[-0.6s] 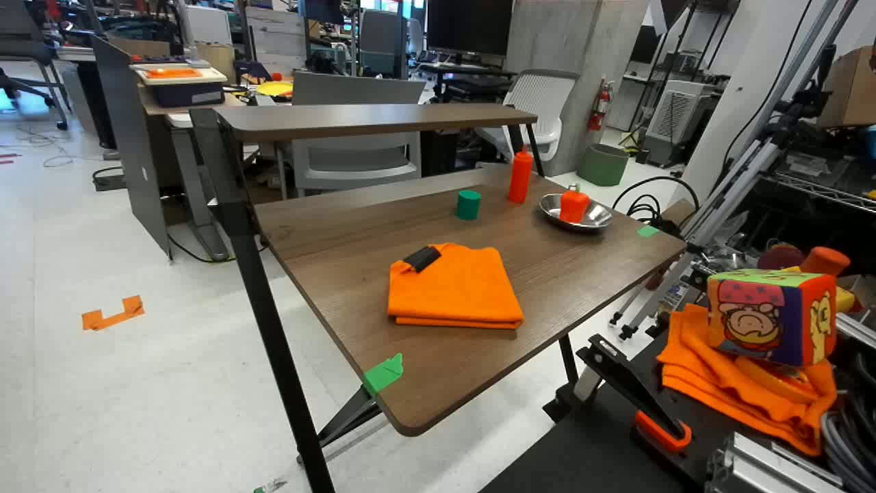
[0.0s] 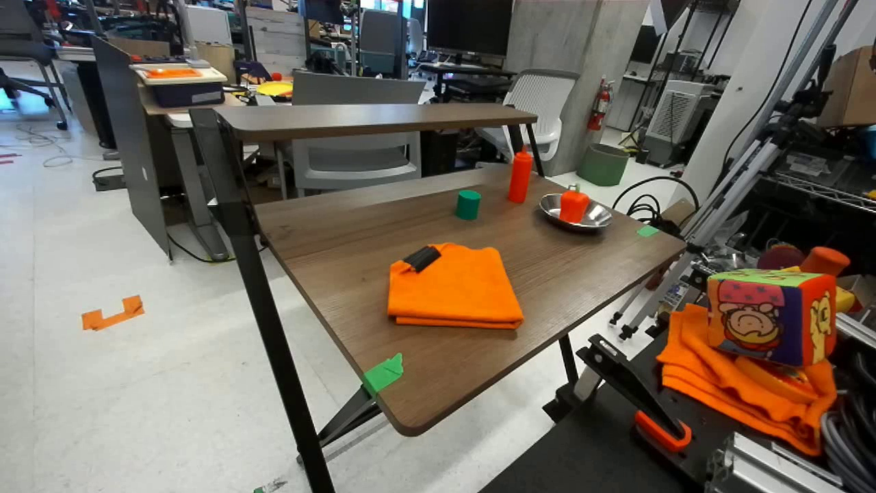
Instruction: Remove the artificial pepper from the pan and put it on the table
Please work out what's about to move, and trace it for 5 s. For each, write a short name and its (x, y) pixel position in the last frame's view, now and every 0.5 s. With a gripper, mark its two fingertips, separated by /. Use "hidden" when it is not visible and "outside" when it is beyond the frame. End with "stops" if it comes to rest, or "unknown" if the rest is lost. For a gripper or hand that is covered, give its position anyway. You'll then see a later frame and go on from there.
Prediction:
orange-red artificial pepper: (574, 207) (574, 207) (574, 207) (574, 207) (574, 207) (574, 207) (574, 207) (578, 195) (589, 169) (599, 143) (586, 146)
gripper: outside outside (713, 53)/(680, 45) (651, 110)/(618, 110) (610, 151)/(579, 154) (596, 176)/(567, 182) (594, 192)/(565, 202) (592, 204)/(577, 210) (615, 166)/(600, 170) (631, 128)/(613, 129) (600, 145)/(582, 146)

